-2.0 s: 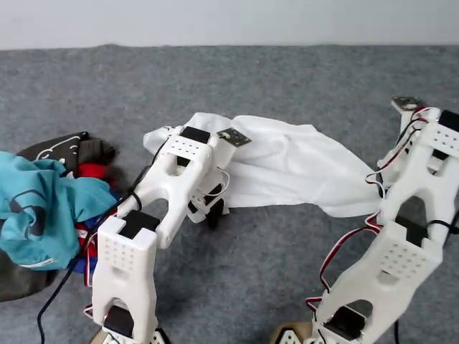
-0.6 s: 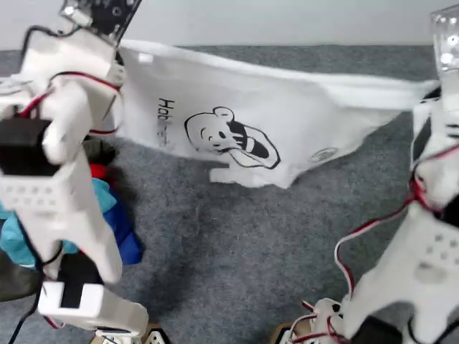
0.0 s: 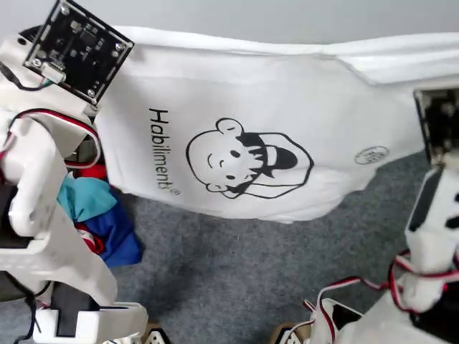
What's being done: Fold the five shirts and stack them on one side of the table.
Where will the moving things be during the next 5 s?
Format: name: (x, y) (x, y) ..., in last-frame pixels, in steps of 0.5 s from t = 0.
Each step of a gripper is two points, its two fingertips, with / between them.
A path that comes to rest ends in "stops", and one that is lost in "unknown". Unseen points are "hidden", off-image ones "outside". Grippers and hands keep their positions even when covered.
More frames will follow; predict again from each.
white printed T-shirt: (269, 118) (276, 165) (298, 219) (284, 209) (273, 186) (267, 159) (272, 174) (277, 189) (281, 201) stops
left gripper: (52, 31)/(44, 27) (75, 97)/(70, 82) (115, 146)/(113, 138) (148, 133)/(143, 127) (153, 97)/(148, 93) (155, 78)/(151, 75) (161, 122)/(157, 120) (168, 166)/(163, 164) (173, 204)/(167, 203) (172, 220)/(165, 218) (164, 213)/(150, 210)
right gripper: outside outside outside (415, 99)/(421, 95) (372, 58)/(380, 52) (362, 16)/(371, 9) (368, 75)/(375, 69) (373, 133)/(380, 129) (377, 189)/(383, 187) (373, 235)/(378, 235) (372, 244)/(382, 245)

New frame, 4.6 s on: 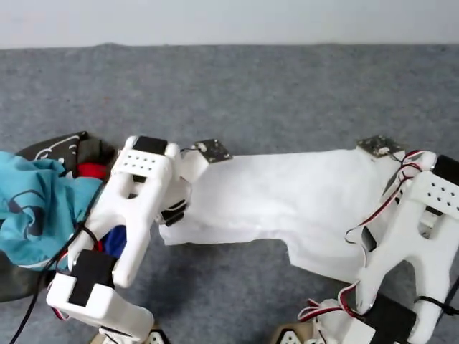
left gripper: (172, 224)/(164, 221) (162, 210)/(147, 207) (183, 207)/(166, 202) (249, 220)/(240, 210) (315, 233)/(314, 219) (330, 261)/(335, 242) (337, 271)/(342, 256) (342, 276)/(346, 266) (347, 281)/(349, 277) (346, 261)/(348, 257) (345, 241)/(347, 237)
right gripper: (372, 244)/(377, 244) (372, 244)/(383, 245) (373, 230)/(387, 231) (375, 195)/(389, 195) (377, 161)/(391, 158) (375, 160)/(388, 158) (375, 160)/(388, 158) (375, 160)/(388, 158) (374, 160)/(387, 158) (368, 154)/(381, 152) (362, 148)/(375, 146)

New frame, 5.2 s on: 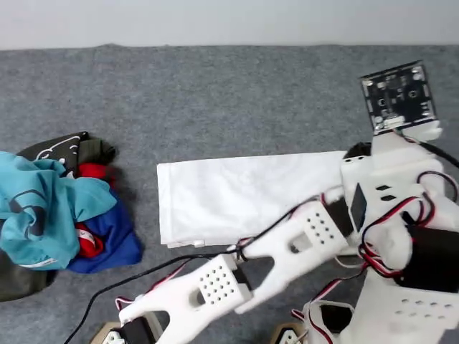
left gripper: (344, 233)/(346, 229) (338, 222)/(339, 216) (331, 211)/(331, 203) (327, 204)/(327, 193) (336, 213)/(336, 199) (336, 219)/(336, 205) (325, 219)/(326, 205) (324, 215)/(324, 201) (308, 223)/(305, 211) (272, 199)/(263, 190) (235, 176)/(220, 170)
right gripper: (359, 146)/(372, 144) (353, 146)/(366, 144) (348, 146)/(360, 144) (343, 145)/(355, 143) (343, 145)/(355, 143) (343, 145)/(355, 143) (343, 145)/(355, 143) (343, 145)/(355, 143) (343, 145)/(355, 143) (341, 152)/(354, 150) (340, 159)/(352, 157)

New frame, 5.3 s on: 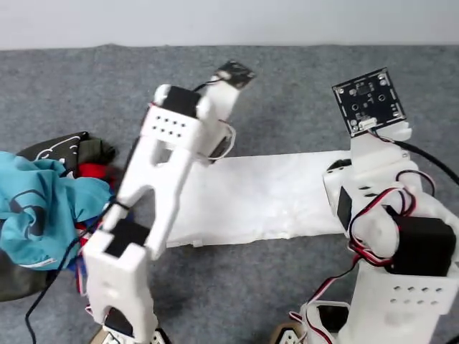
white printed T-shirt: (270, 197) (270, 197) (269, 197) (268, 196) (273, 194) (291, 193) (308, 194) (314, 195) (317, 198) stops
left gripper: (214, 162)/(195, 158) (191, 196)/(164, 191) (178, 211)/(158, 208) (175, 209)/(170, 207) (191, 180)/(185, 178) (253, 177)/(249, 175) (322, 186)/(321, 181) (350, 202)/(350, 196) (364, 214)/(364, 207) (358, 210)/(359, 197) (342, 208)/(342, 195)
right gripper: (339, 163)/(351, 161) (339, 167)/(351, 165) (339, 168)/(351, 166) (338, 168)/(351, 166) (338, 168)/(350, 166) (343, 159)/(355, 157) (348, 151)/(360, 149) (349, 151)/(362, 149) (347, 151)/(359, 149) (344, 154)/(356, 152) (344, 155)/(356, 153)

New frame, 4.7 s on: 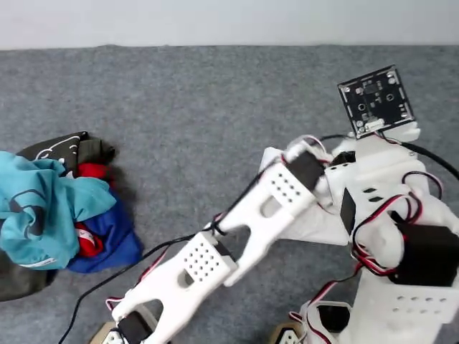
left gripper: (346, 201)/(345, 187) (339, 213)/(340, 200) (348, 239)/(351, 226) (346, 235)/(349, 223) (336, 219)/(337, 207) (324, 199)/(322, 188) (300, 171)/(293, 161) (277, 170)/(269, 162) (277, 173)/(271, 168) (268, 174)/(264, 170) (250, 163)/(243, 158)
right gripper: (344, 155)/(356, 153) (344, 155)/(356, 153) (344, 155)/(356, 153) (344, 154)/(356, 152) (344, 152)/(356, 150) (343, 152)/(355, 149) (336, 153)/(348, 151) (335, 154)/(347, 152) (335, 154)/(347, 152) (335, 155)/(347, 153) (331, 162)/(344, 159)

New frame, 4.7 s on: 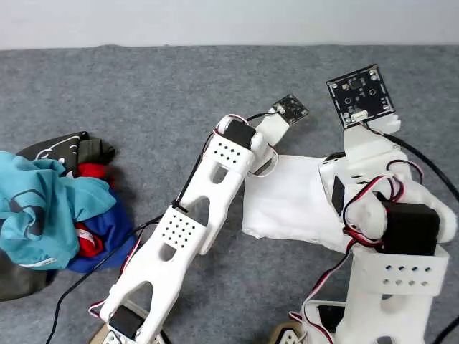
white printed T-shirt: (309, 201) (309, 201) (309, 201) (309, 201) (309, 201) (309, 201) (309, 201) (308, 196) (304, 182) (301, 170) (301, 166)
left gripper: (259, 173)/(254, 168) (243, 156)/(236, 151) (228, 140)/(218, 134) (211, 129)/(199, 123) (189, 139)/(178, 133) (165, 154)/(154, 149) (140, 184)/(128, 180) (132, 208)/(121, 204) (129, 224)/(119, 220) (127, 239)/(117, 235) (128, 247)/(119, 243)
right gripper: (335, 156)/(347, 153) (329, 165)/(342, 163) (322, 175)/(338, 173) (319, 183)/(337, 181) (332, 179)/(351, 178) (337, 183)/(360, 184) (331, 196)/(361, 197) (325, 200)/(356, 198) (326, 181)/(345, 182) (325, 163)/(336, 166) (319, 153)/(336, 153)

